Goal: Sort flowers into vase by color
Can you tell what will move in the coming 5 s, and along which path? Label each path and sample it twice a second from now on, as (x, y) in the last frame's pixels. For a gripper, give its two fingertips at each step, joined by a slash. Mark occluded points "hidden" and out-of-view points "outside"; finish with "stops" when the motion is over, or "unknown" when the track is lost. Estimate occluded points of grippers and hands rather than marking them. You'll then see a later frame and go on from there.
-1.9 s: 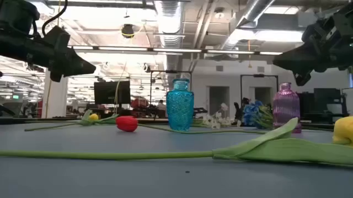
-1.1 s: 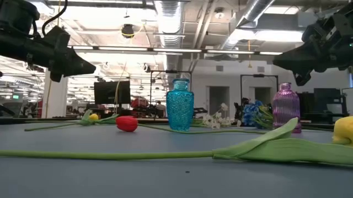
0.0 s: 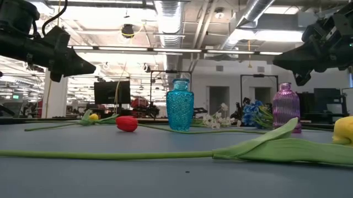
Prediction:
robot's left gripper: (94, 72)/(96, 70) (94, 72)/(96, 70) (95, 71)/(97, 66) (99, 50)/(99, 44) (99, 26)/(98, 20) (110, 6)/(110, 1) (118, 4)/outside (122, 7)/(121, 3) (121, 10)/(119, 6) (123, 16)/(122, 12) (129, 24)/(129, 20)
robot's right gripper: (275, 62)/(273, 66) (275, 62)/(273, 66) (275, 62)/(273, 66) (273, 50)/(272, 54) (277, 7)/(274, 12) outside outside outside outside outside outside

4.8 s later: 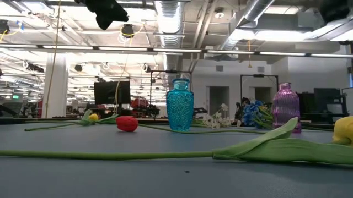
yellow tulip: (77, 122) (77, 122) (77, 122) (77, 122) (77, 122) (90, 98) (113, 56) (133, 24) (152, 6) (167, 2) (172, 3)
robot's left gripper: (128, 21)/(127, 17) (123, 31)/(122, 27) (100, 58)/(103, 53) (74, 92)/(82, 91) (66, 124)/(77, 123) (74, 126)/(74, 126) (106, 86)/(106, 86) (135, 2)/(135, 2) outside outside outside
robot's right gripper: outside outside outside/(341, 61) (344, 46)/(309, 58) outside/(322, 54) outside/(322, 55) outside/(325, 55) (313, 21)/(289, 41) outside/(214, 3) outside/(183, 5) outside/(172, 5)

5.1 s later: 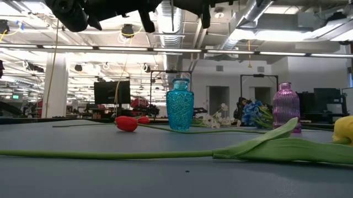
yellow tulip: (172, 3) (171, 3) (181, 6) (185, 7) (186, 9) (186, 10) (185, 11) (178, 15) (175, 23) (180, 36) (179, 43)
robot's left gripper: outside outside (179, 6)/outside (180, 7)/outside (185, 1)/outside outside outside (183, 11)/(183, 11) (180, 20)/(180, 20) (187, 40)/(187, 40) (189, 53)/(190, 51)
robot's right gripper: outside/(172, 3) outside (183, 1)/(183, 1) (183, 4)/(183, 4) (185, 9)/(185, 9) (185, 9)/(185, 9) (184, 3)/(185, 13) outside/(210, 12) outside/(212, 12) (212, 0)/(213, 14) outside/(215, 11)

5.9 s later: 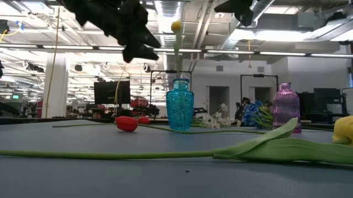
yellow tulip: (177, 55) (174, 55) (172, 55) stops
robot's left gripper: (157, 58)/(159, 47) (121, 32)/(125, 9) outside outside outside outside outside outside outside outside outside
robot's right gripper: outside/(217, 10) outside outside outside outside outside outside outside outside outside outside

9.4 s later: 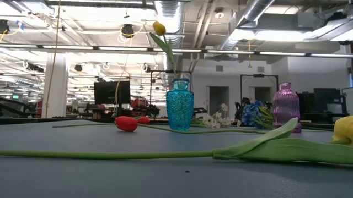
white flower bunch with grassy leaves: hidden hidden hidden hidden hidden (194, 19) (194, 23) (192, 28) (192, 33) stops
blue glass vase: (180, 106) (180, 106) (180, 106) (180, 106) (180, 106) (180, 106) (180, 106) (179, 106) (175, 106) (172, 106) (172, 106)
robot's left gripper: outside outside outside outside outside (205, 9)/(205, 9) (199, 33)/(199, 33) (195, 48)/(195, 48) (182, 72)/(183, 72) (186, 65)/(191, 63) (183, 61)/(188, 57)

